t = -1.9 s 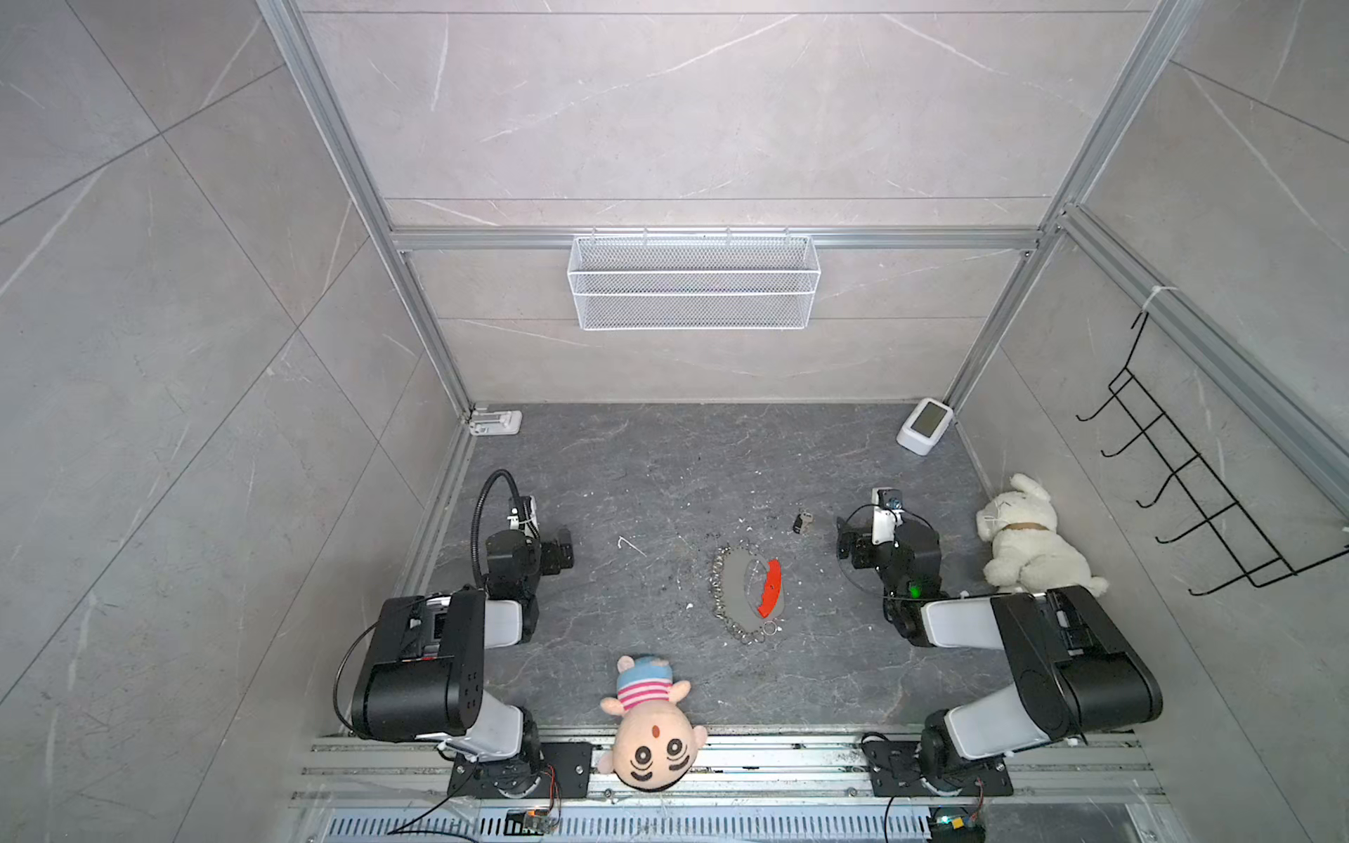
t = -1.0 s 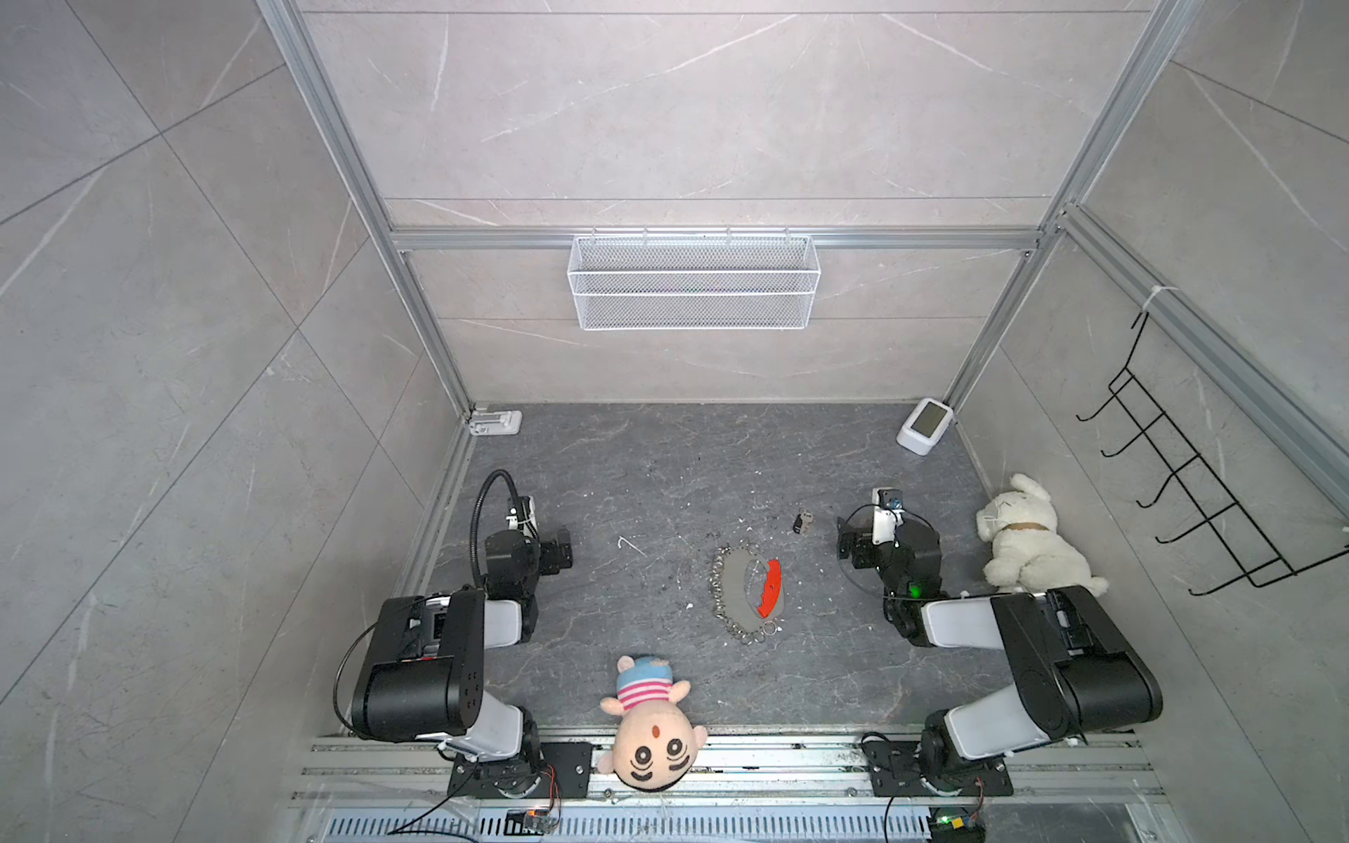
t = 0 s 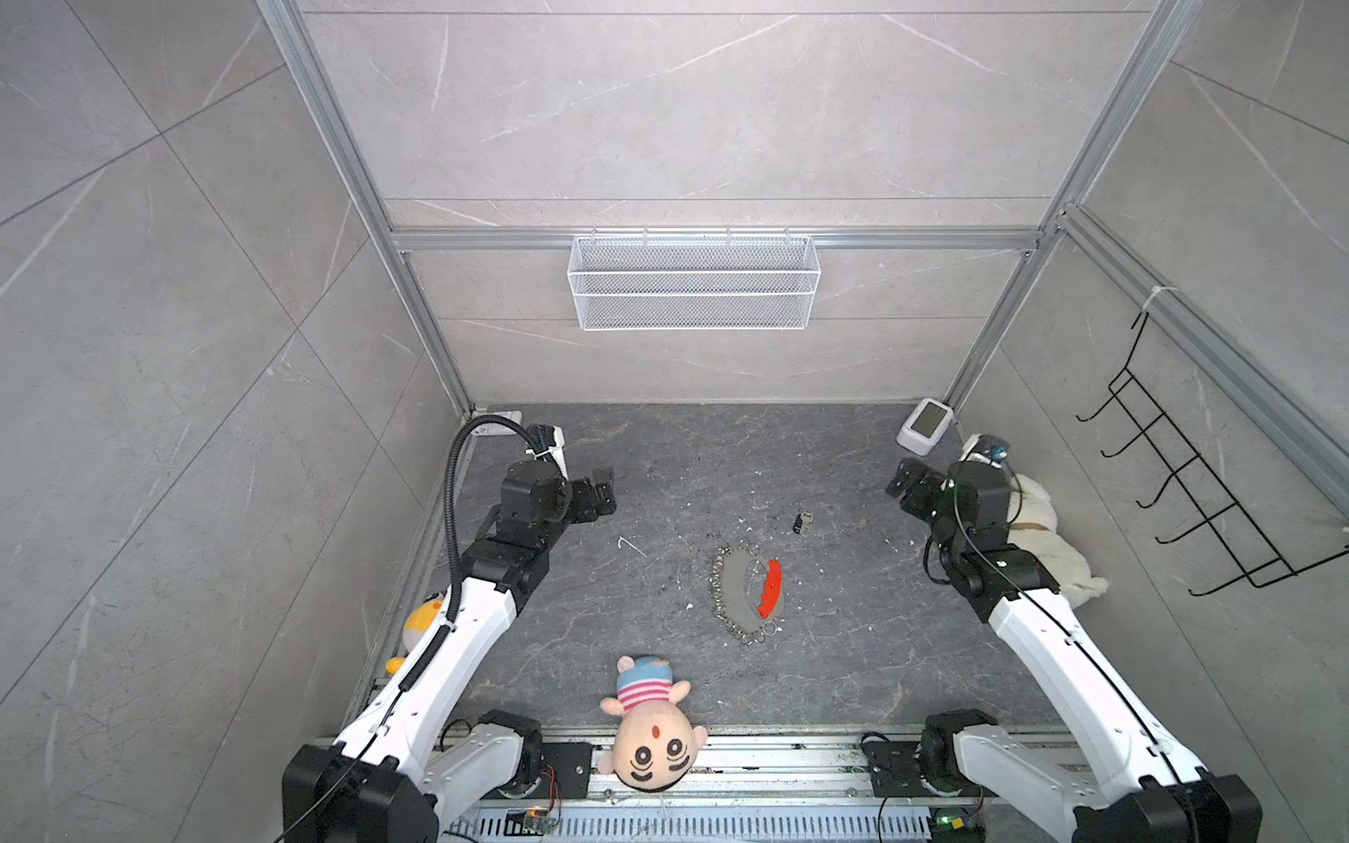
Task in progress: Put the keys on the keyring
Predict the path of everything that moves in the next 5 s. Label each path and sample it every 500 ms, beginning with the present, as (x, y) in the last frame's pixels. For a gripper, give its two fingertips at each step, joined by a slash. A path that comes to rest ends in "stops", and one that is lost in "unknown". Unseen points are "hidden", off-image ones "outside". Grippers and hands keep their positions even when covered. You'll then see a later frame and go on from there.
metal keyring plate with red handle: (744, 590) (744, 590) (744, 590) (744, 590) (744, 590) (744, 590) (744, 590) (744, 594) (759, 575) (755, 569) (719, 553)
left gripper: (613, 504)/(609, 476) (706, 551)/(711, 527) (740, 566)/(747, 544) (747, 567)/(754, 549) (748, 567)/(755, 551) (748, 567)/(755, 552) (750, 567)/(756, 555) (746, 567)/(750, 561) (738, 546)/(740, 542) (736, 540)/(738, 535) (701, 534)/(704, 529)
right gripper: (887, 493)/(902, 464) (851, 560)/(853, 536) (840, 570)/(838, 548) (839, 569)/(837, 548) (839, 569)/(837, 548) (839, 569)/(837, 548) (839, 568)/(835, 546) (837, 563)/(833, 540) (830, 531)/(826, 510) (820, 525)/(818, 512) (805, 518)/(807, 505)

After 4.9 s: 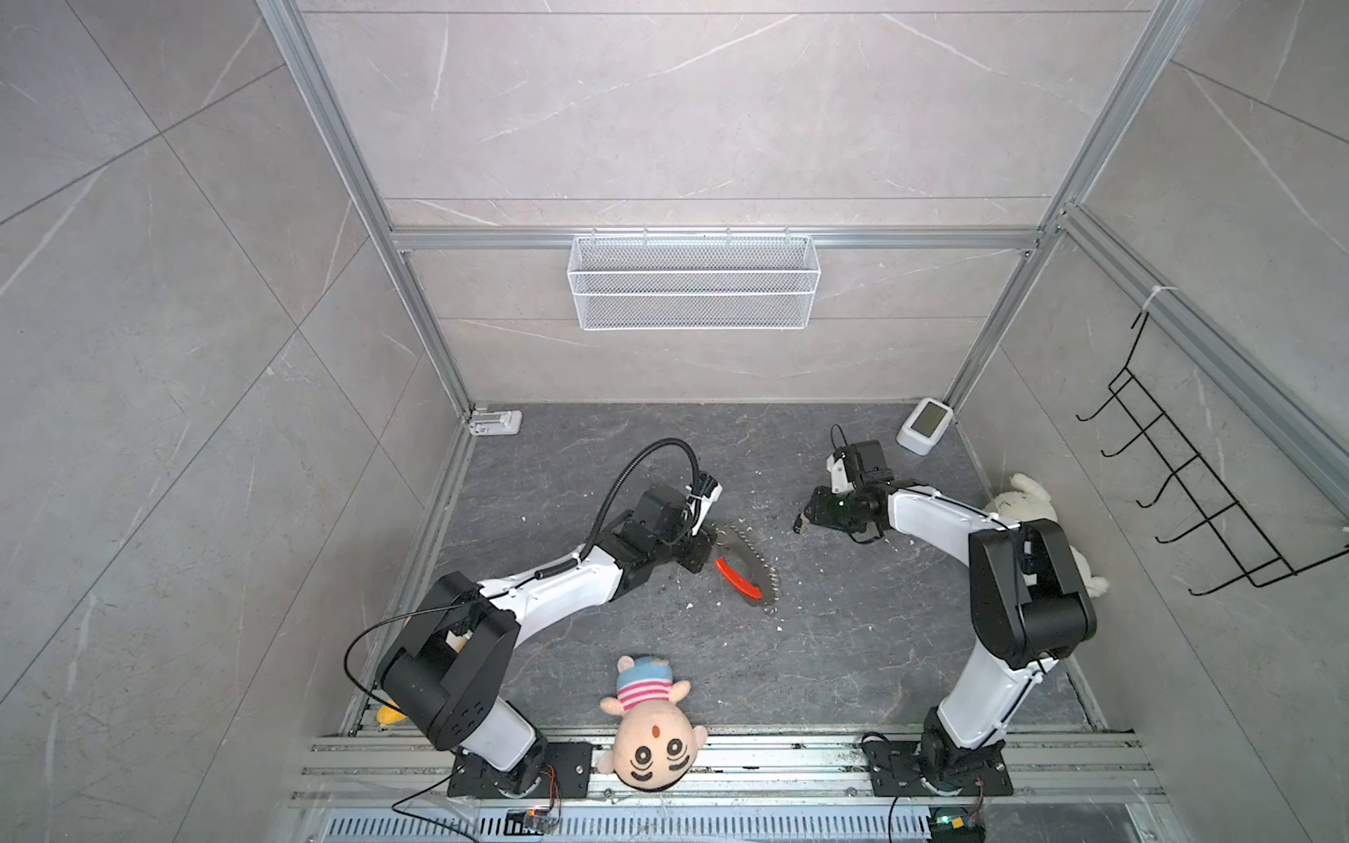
metal keyring plate with red handle: (740, 567) (634, 499) (655, 516) (673, 529) (675, 529) (678, 529) (672, 529) (672, 535) (674, 539) (675, 533) (682, 522)
key with black tag: (799, 523) (799, 523) (799, 523) (799, 523) (799, 523) (799, 523) (799, 523) (799, 523) (799, 522) (798, 516) (774, 499)
left gripper: (712, 542)/(715, 537) (658, 502)/(660, 497) (662, 509)/(664, 504) (666, 514)/(668, 510) (666, 514)/(668, 510) (666, 514)/(668, 510) (666, 514)/(668, 510) (669, 514)/(671, 510) (670, 514)/(672, 510) (670, 514)/(672, 509) (677, 501)/(679, 497)
right gripper: (805, 518)/(807, 506) (803, 514)/(805, 504) (798, 514)/(802, 504) (795, 514)/(799, 504) (797, 514)/(801, 506) (798, 514)/(802, 507) (798, 514)/(802, 508) (798, 514)/(801, 509) (801, 513)/(803, 509) (800, 509)/(801, 505) (780, 496)/(780, 492)

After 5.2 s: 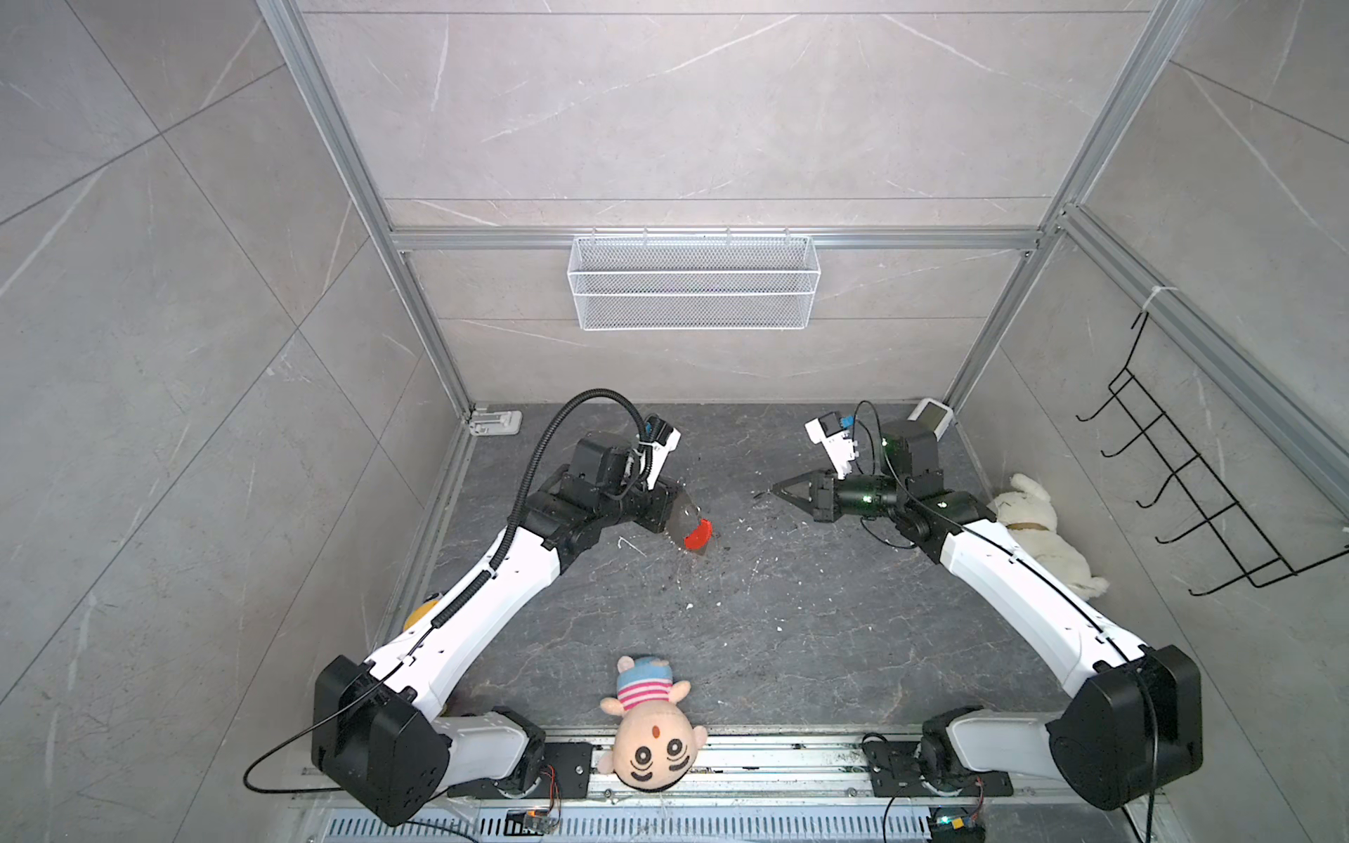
metal keyring plate with red handle: (685, 521) (710, 540) (731, 540) (725, 533) (724, 538) stops
key with black tag: (759, 495) (740, 516) stops
left gripper: (681, 493)/(683, 489) (702, 497)/(702, 493) (718, 504)/(718, 500) stops
right gripper: (771, 491)/(771, 487) (746, 506)/(746, 502) (732, 499)/(732, 495) (743, 499)/(743, 495) (739, 500)/(739, 496) (731, 501)/(731, 497) (723, 506)/(723, 502) (727, 502)/(727, 497) stops

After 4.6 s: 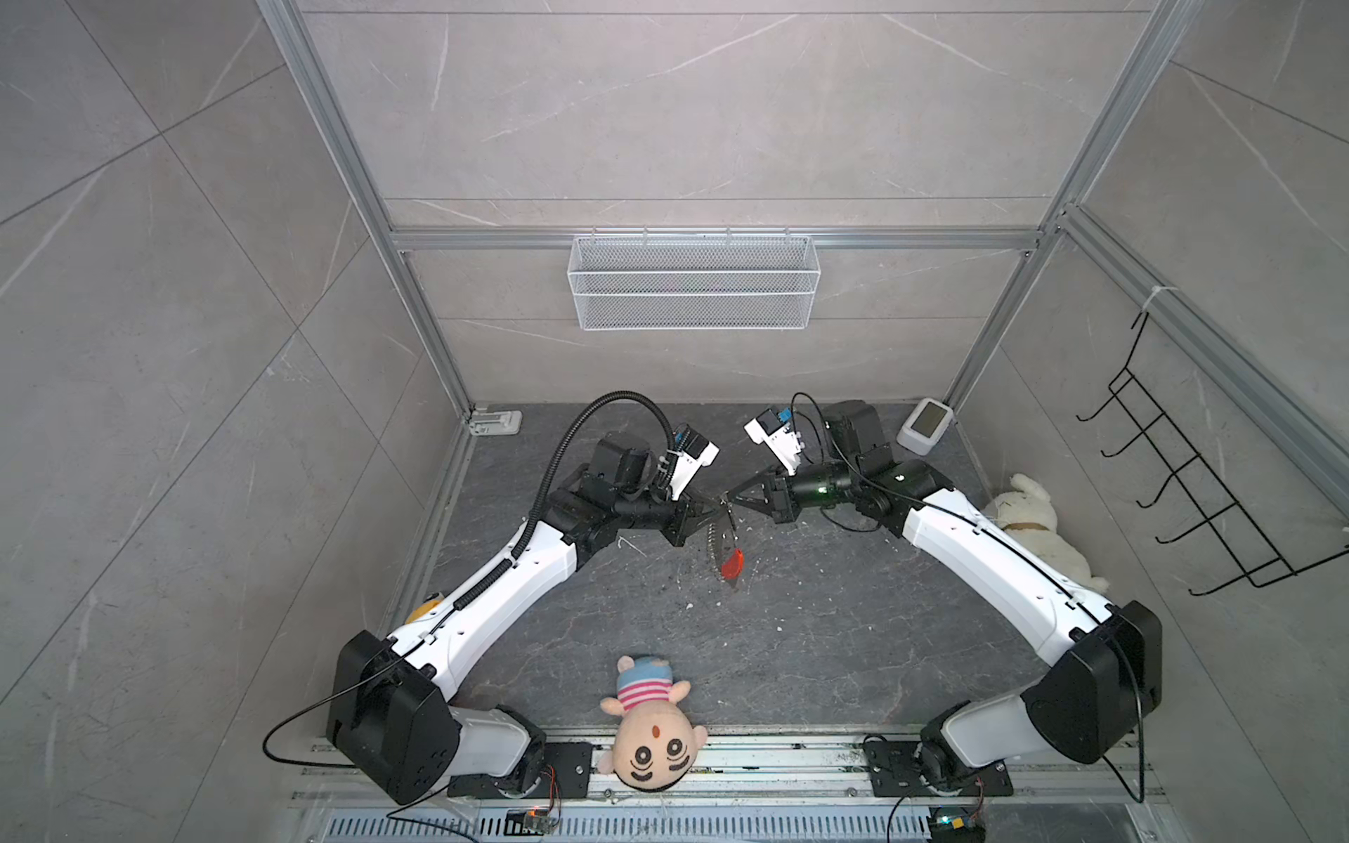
metal keyring plate with red handle: (725, 546) (731, 544) (737, 542) (733, 549) (727, 558) (732, 568) (736, 575) stops
key with black tag: (729, 516) (733, 514) (737, 513) (753, 504) (771, 493) (804, 525) (832, 553) (835, 561) hidden (839, 556) (839, 556)
left gripper: (725, 508)/(725, 504) (725, 505)/(725, 501) (725, 502)/(725, 498) (727, 503)/(725, 496) (729, 506)/(725, 495) (715, 522)/(715, 509) (706, 542)/(708, 527) (707, 561)/(709, 548) (690, 573)/(691, 558) (670, 588)/(671, 569) (667, 588)/(669, 569)
right gripper: (727, 499)/(727, 495) (734, 499)/(734, 495) (741, 499)/(741, 495) (761, 493)/(761, 489) (784, 485)/(784, 481) (815, 520)/(815, 516) (838, 552)/(837, 546) (830, 563)/(828, 553) (788, 586)/(784, 576) (733, 624)/(727, 613) (729, 626)/(723, 614)

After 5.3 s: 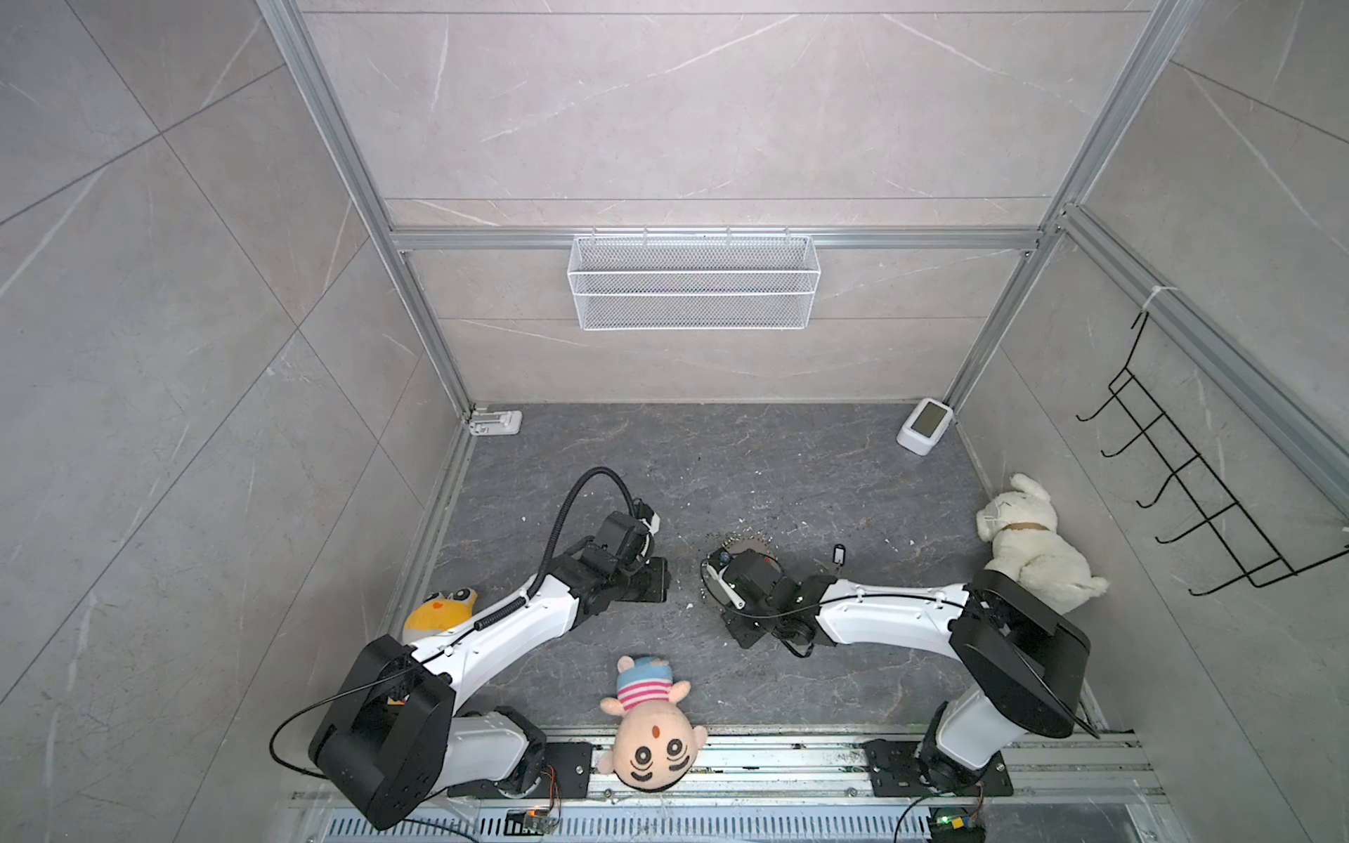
metal keyring plate with red handle: (740, 575) (740, 577) (733, 577) (736, 564) (742, 553) stops
left gripper: (666, 588)/(668, 569) (664, 588)/(666, 569) (687, 561)/(687, 546) (710, 571)/(708, 555) (725, 577)/(720, 561) (731, 575)/(722, 560) (739, 568)/(730, 555) stops
right gripper: (729, 624)/(723, 613) (727, 615)/(723, 607) (738, 546)/(738, 540) (743, 522)/(743, 516) (748, 510)/(748, 503) stops

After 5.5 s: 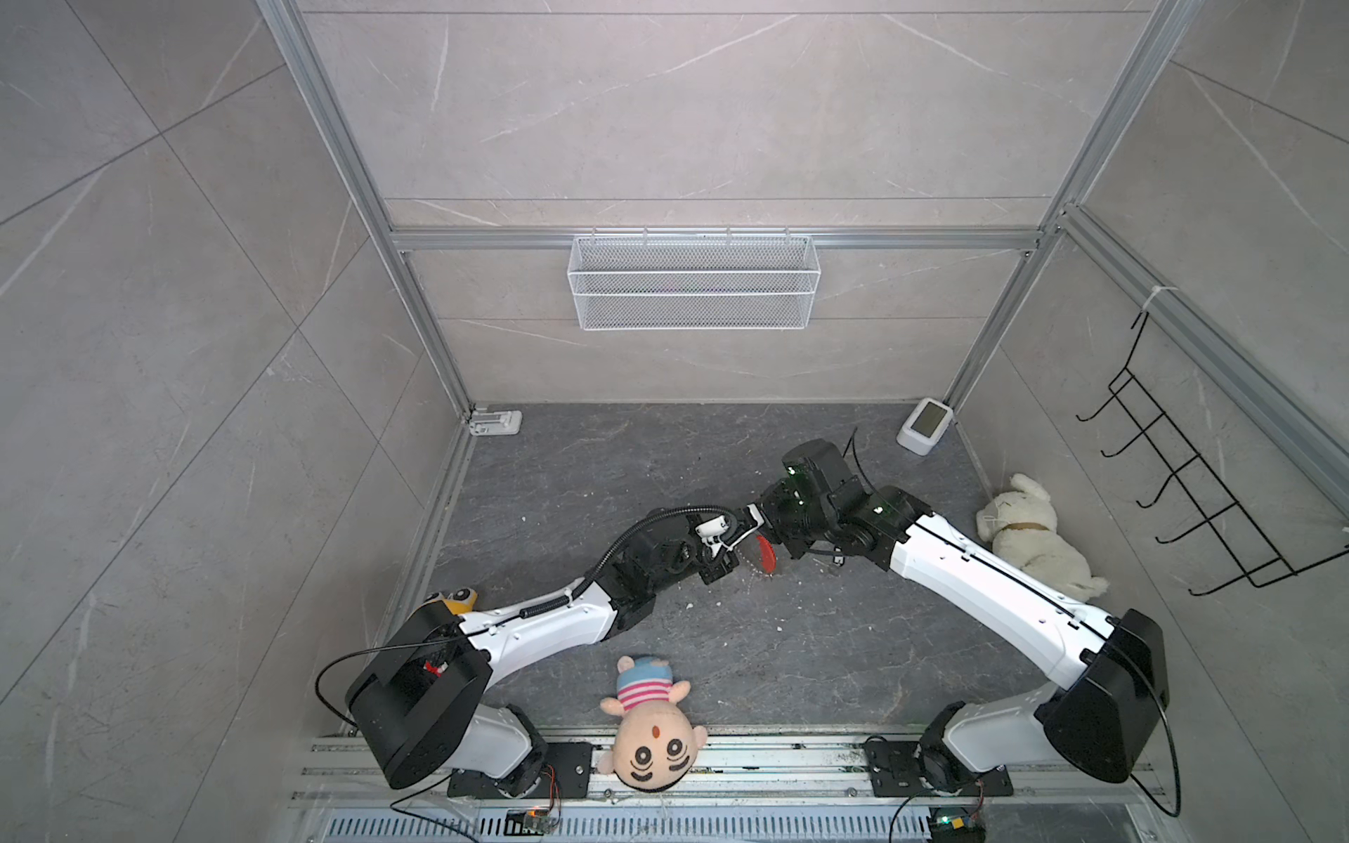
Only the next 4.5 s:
metal keyring plate with red handle: (752, 544) (745, 542) (737, 540) (737, 531) (738, 519) stops
left gripper: (742, 556)/(733, 544) (735, 536)/(724, 524) (728, 514)/(715, 503) (727, 496)/(711, 485) (727, 483)/(712, 471) (723, 480)/(710, 468) (723, 478)/(707, 466) (722, 478)/(707, 466) (721, 482)/(708, 468) (708, 481)/(702, 464)
right gripper: (755, 516)/(755, 510) (746, 509)/(746, 503) (736, 501)/(736, 496) (731, 493)/(731, 488) (732, 487)/(732, 481) (735, 484)/(733, 478) (731, 480)/(729, 474) (730, 479)/(728, 473) (731, 480)/(729, 474) (733, 493)/(733, 487)

